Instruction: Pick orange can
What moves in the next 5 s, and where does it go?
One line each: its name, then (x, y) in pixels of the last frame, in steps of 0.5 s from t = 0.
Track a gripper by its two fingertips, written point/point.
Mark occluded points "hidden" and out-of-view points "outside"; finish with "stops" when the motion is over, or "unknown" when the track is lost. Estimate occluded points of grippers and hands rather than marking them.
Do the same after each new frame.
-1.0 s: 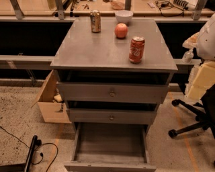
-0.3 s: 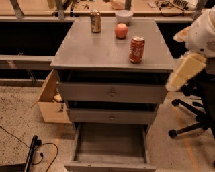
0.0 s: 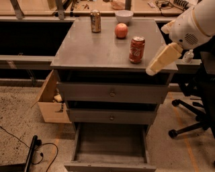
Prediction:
robot gripper: (149, 73)/(151, 66) (124, 53)/(126, 48) (110, 43)/(113, 38) (102, 38)/(105, 33) (93, 32)/(97, 28) (87, 29)/(91, 25) (80, 26)/(85, 22) (75, 24)/(81, 20) (74, 24)/(80, 20) (76, 24)/(83, 21) (80, 24)/(88, 21)

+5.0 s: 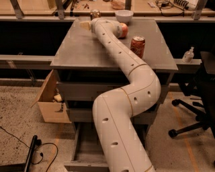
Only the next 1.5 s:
orange can: (96, 21) (93, 21) (89, 21) hidden
robot gripper: (80, 24)/(88, 21) (84, 23)/(94, 20) (85, 22)/(96, 20) (86, 16)/(97, 14)

